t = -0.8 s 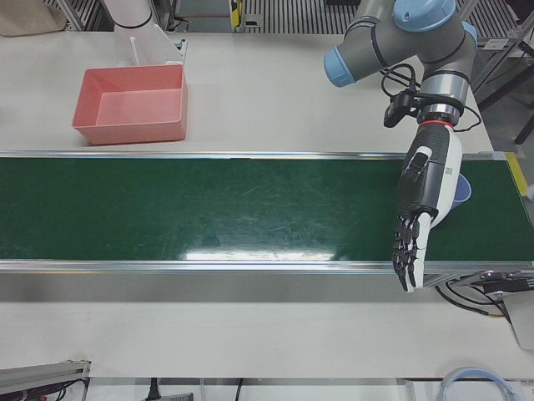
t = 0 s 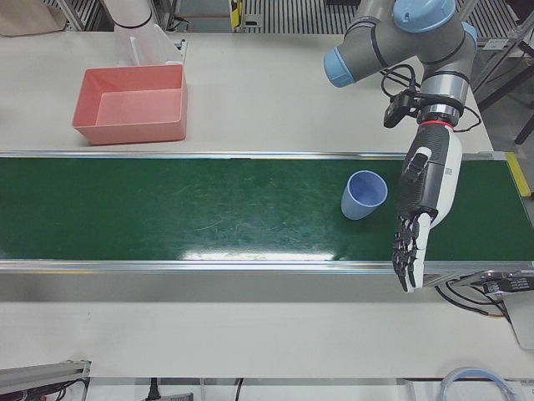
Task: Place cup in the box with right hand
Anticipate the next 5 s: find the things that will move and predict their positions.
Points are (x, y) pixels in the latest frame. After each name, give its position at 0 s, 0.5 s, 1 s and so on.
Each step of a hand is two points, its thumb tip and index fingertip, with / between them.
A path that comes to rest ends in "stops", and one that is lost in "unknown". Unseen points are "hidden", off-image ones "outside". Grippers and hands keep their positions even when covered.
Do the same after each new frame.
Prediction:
blue plastic cup: (364, 195) (327, 195) (286, 194) (245, 194) (202, 194) (156, 194) (118, 193) (85, 193) (49, 196) (14, 199) hidden

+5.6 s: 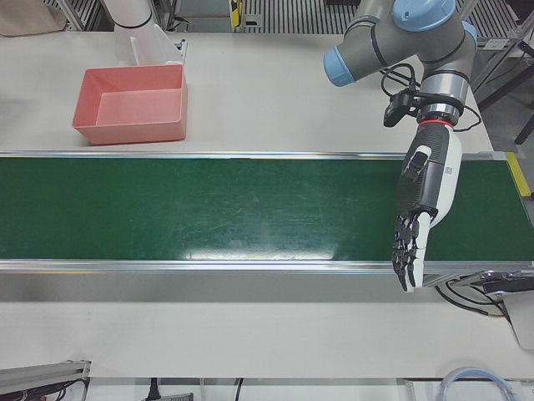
blue plastic cup: hidden hidden hidden hidden (58, 80) (76, 88) (104, 100) (132, 111) (121, 117) (108, 123) (103, 124)
left robot hand: outside outside outside outside (73, 57)/(81, 94) (84, 58)/(92, 100) (100, 60)/(108, 109) (116, 62)/(124, 119) (104, 47)/(113, 101) (90, 31)/(99, 81) outside

